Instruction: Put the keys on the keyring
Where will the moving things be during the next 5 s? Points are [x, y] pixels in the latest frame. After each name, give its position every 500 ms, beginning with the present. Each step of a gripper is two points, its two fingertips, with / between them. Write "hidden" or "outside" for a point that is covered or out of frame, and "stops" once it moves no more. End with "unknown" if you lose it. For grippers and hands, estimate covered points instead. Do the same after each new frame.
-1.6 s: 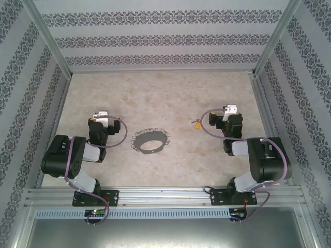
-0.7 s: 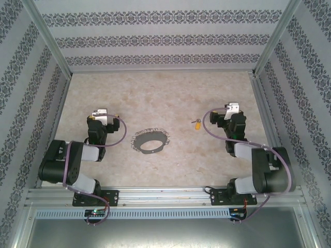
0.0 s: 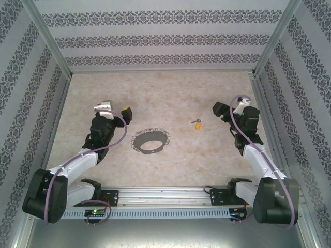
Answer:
robot's left gripper: [110, 107]/[127, 107] [132, 118]/[148, 120] [127, 126]/[144, 128] [127, 126]/[144, 128] [127, 127]/[144, 128] [128, 127]/[145, 128] [128, 126]/[145, 128] [129, 126]/[146, 127] stops
robot's right gripper: [216, 103]/[226, 107] [178, 135]/[187, 135] [163, 149]/[171, 148] [158, 143]/[166, 143] [160, 137]/[168, 137] [159, 146]/[167, 145] [160, 137]/[167, 138] [162, 135]/[169, 135] [162, 142]/[168, 141] [159, 134]/[164, 134] [160, 134]/[165, 133]

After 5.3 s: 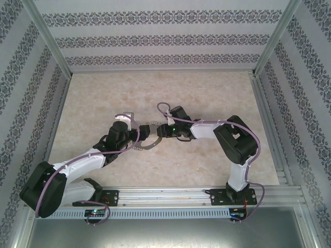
robot's right gripper: [158, 133]/[163, 133] [155, 125]/[160, 125] [160, 133]/[165, 133] [160, 135]/[163, 134] [159, 132]/[162, 131] [158, 128]/[162, 127] [157, 133]/[162, 130] [159, 129]/[160, 129] [161, 131]/[161, 131] [160, 143]/[160, 142] [161, 134]/[164, 133]

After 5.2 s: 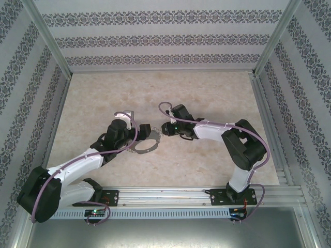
robot's left gripper: [132, 124]/[149, 125] [135, 120]/[150, 116] [131, 121]/[144, 111] [130, 120]/[142, 108] [130, 120]/[142, 108] [132, 121]/[144, 108] [135, 119]/[147, 107] [133, 117]/[146, 106] [131, 115]/[143, 104] [129, 115]/[142, 104] [127, 116]/[140, 105]
robot's right gripper: [163, 129]/[167, 129] [159, 142]/[164, 140] [156, 143]/[161, 142] [152, 143]/[157, 142] [152, 143]/[157, 142] [155, 142]/[160, 141] [155, 143]/[160, 141] [155, 142]/[160, 140] [154, 143]/[159, 140] [157, 141]/[161, 138] [159, 137]/[159, 137]

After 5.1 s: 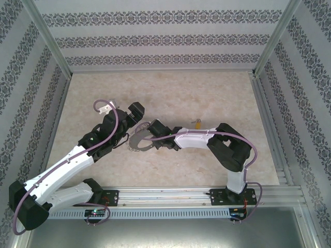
robot's left gripper: [127, 117]/[140, 106] [125, 120]/[139, 110] [126, 122]/[141, 116] [123, 130]/[137, 121] [128, 131]/[141, 123] [137, 129]/[152, 127] [133, 131]/[149, 127] [123, 124]/[139, 118] [116, 118]/[131, 112] stops
robot's right gripper: [159, 137]/[159, 137] [160, 132]/[160, 132] [158, 139]/[161, 137] [156, 136]/[160, 135] [157, 133]/[161, 132] [163, 126]/[168, 126] [168, 132]/[175, 130] [163, 130]/[175, 123] [157, 141]/[162, 136] [155, 140]/[159, 136] [157, 138]/[160, 134]

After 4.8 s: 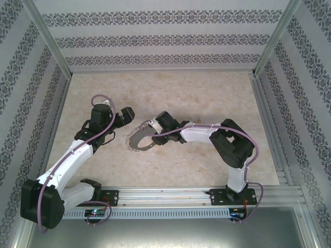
grey metal plate with keyrings: [143, 137] [144, 136] [141, 133] [140, 137] [154, 130] [148, 118] [168, 127] [164, 124] stops
robot's left gripper: [116, 119]/[131, 112] [117, 118]/[132, 112] [117, 118]/[132, 111] [119, 119]/[133, 113] [127, 118]/[140, 114] [138, 106]/[145, 106] [148, 104]/[153, 104] [146, 105]/[154, 107] [135, 109]/[147, 107] [117, 112]/[130, 105] [109, 112]/[121, 102]
robot's right gripper: [155, 138]/[160, 134] [158, 134]/[160, 132] [157, 131]/[157, 131] [157, 135]/[158, 135] [161, 120]/[161, 120] [161, 110]/[161, 110] [162, 110]/[162, 110] [170, 112]/[171, 111] [165, 115]/[170, 114] [150, 113]/[155, 110] [150, 114]/[154, 110]

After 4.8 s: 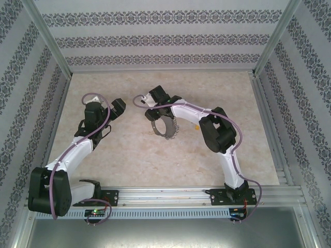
grey metal plate with keyrings: [164, 124] [164, 124] [164, 124] [164, 124] [164, 124] [164, 124] [160, 119] [165, 123] [170, 130] [168, 131] [160, 129]
robot's left gripper: [110, 111]/[122, 102] [109, 112]/[121, 102] [110, 113]/[121, 103] [110, 113]/[121, 103] [110, 112]/[122, 103] [111, 112]/[122, 102] [114, 111]/[125, 102] [135, 110]/[141, 108] [149, 114]/[153, 115] [159, 121]/[162, 122] [147, 117]/[154, 118]
robot's right gripper: [149, 115]/[154, 111] [151, 115]/[155, 111] [151, 116]/[153, 113] [151, 115]/[153, 112] [152, 116]/[155, 112] [155, 113]/[155, 113] [154, 110]/[155, 109] [162, 109]/[162, 109] [165, 116]/[165, 116] [168, 116]/[168, 116] [156, 117]/[156, 117]

